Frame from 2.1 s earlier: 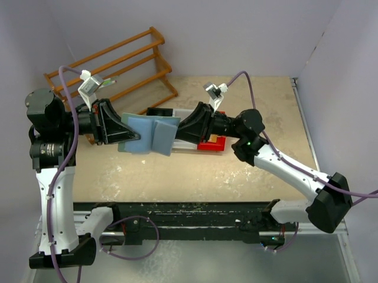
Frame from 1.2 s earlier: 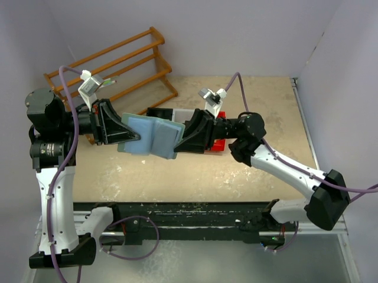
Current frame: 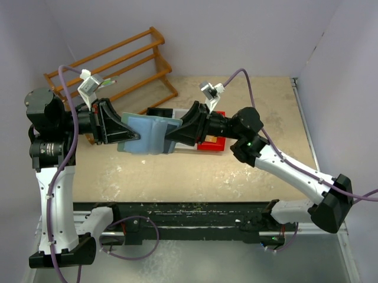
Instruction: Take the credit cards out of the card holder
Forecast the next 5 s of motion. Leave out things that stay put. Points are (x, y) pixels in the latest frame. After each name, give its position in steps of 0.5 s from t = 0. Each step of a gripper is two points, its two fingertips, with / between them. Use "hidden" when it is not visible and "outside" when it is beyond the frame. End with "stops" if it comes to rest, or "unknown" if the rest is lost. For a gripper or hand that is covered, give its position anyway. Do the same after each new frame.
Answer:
green card holder with blue sleeves: (149, 134) (148, 134) (156, 112) (156, 126) (151, 143) (150, 152) (153, 146) (152, 144) (152, 142) (152, 141) (151, 139)
black credit card: hidden hidden hidden hidden hidden (158, 152) (164, 148) (163, 145) (163, 143) (163, 141) (163, 140)
robot's left gripper: (140, 134)/(139, 134) (140, 133)/(139, 136) (124, 117)/(139, 130) (127, 133)/(141, 146) (131, 132)/(143, 146) (141, 147)/(143, 152) (143, 149)/(143, 149) (143, 147)/(143, 147) (143, 147)/(143, 147) (143, 145)/(143, 145) (142, 144)/(142, 144)
robot's right gripper: (164, 136)/(164, 131) (153, 139)/(153, 139) (159, 114)/(159, 113) (172, 129)/(172, 129) (149, 146)/(149, 146) (152, 150)/(152, 150) (156, 154)/(155, 149) (169, 155)/(168, 151) (175, 145)/(174, 142) (173, 140)/(172, 137) (166, 143)/(166, 140)

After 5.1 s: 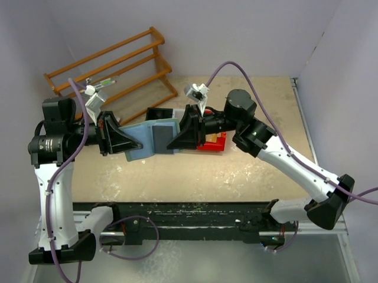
green card holder with blue sleeves: (151, 139) (151, 140) (151, 138) (151, 137) (150, 137) (148, 134) (148, 128) (150, 132) (150, 133) (149, 129) (148, 126)
black credit card: (163, 140) (162, 142) (160, 140) (160, 140) (161, 138) (156, 135) (143, 132) (143, 135) (142, 136) (140, 131) (139, 128)
robot's left gripper: (142, 144)/(142, 144) (142, 145)/(142, 145) (142, 144)/(142, 144) (142, 143)/(142, 143) (142, 143)/(142, 143) (142, 141)/(142, 141) (141, 136)/(143, 145) (142, 139)/(143, 145) (143, 144)/(143, 144) (143, 140)/(143, 140) (140, 136)/(140, 136)
robot's right gripper: (166, 145)/(165, 141) (173, 151)/(172, 148) (171, 144)/(171, 143) (169, 136)/(170, 128) (162, 146)/(162, 139) (151, 138)/(152, 137) (160, 128)/(161, 128) (158, 137)/(158, 136) (160, 138)/(160, 137) (176, 122)/(181, 116) (161, 122)/(163, 115)

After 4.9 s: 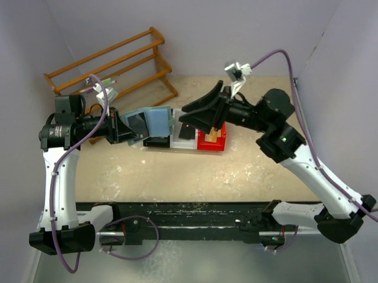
green card holder with blue sleeves: (147, 124) (149, 128) (151, 133) (150, 135) (152, 135) (155, 135) (154, 132) (153, 132) (154, 133) (155, 134) (149, 132)
black credit card: (138, 126) (141, 133) (142, 137) (143, 139) (146, 138) (148, 137) (148, 134) (147, 134) (150, 135) (161, 134) (185, 119)
robot's left gripper: (140, 135)/(140, 135) (143, 142)/(143, 142) (144, 146)/(144, 146) (144, 147)/(144, 147) (144, 146)/(144, 146) (144, 143)/(144, 144) (144, 141)/(144, 141) (144, 141)/(144, 141) (144, 141)/(144, 142) (144, 141)/(144, 141) (140, 139)/(140, 139)
robot's right gripper: (177, 116)/(179, 108) (148, 132)/(149, 129) (148, 130)/(148, 128) (146, 128)/(146, 128) (153, 129)/(153, 129) (171, 123)/(171, 123) (163, 133)/(161, 129) (154, 129)/(153, 127) (155, 128)/(155, 128) (166, 127)/(166, 127) (190, 113)/(190, 113)

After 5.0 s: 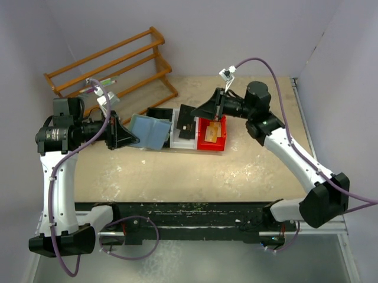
green card holder with blue sleeves: (149, 132) (142, 145) (144, 156) (145, 165) stops
black credit card: (187, 118) (190, 125) (190, 126) (189, 130) stops
robot's left gripper: (139, 139)/(140, 139) (133, 150)/(133, 150) (138, 164)/(138, 164) (138, 160)/(141, 166) (142, 161)/(146, 171) (102, 131)/(121, 137) (107, 142)/(125, 143) (111, 150)/(129, 152) (107, 149)/(127, 152) (107, 152)/(127, 154) (110, 150)/(129, 154)
robot's right gripper: (190, 112)/(190, 112) (192, 119)/(192, 119) (190, 117)/(190, 117) (191, 117)/(193, 117) (197, 110)/(208, 110) (251, 115)/(271, 124) (269, 136)/(290, 148) (265, 145)/(287, 154) (263, 146)/(284, 153) (256, 146)/(278, 150) (257, 146)/(279, 151)

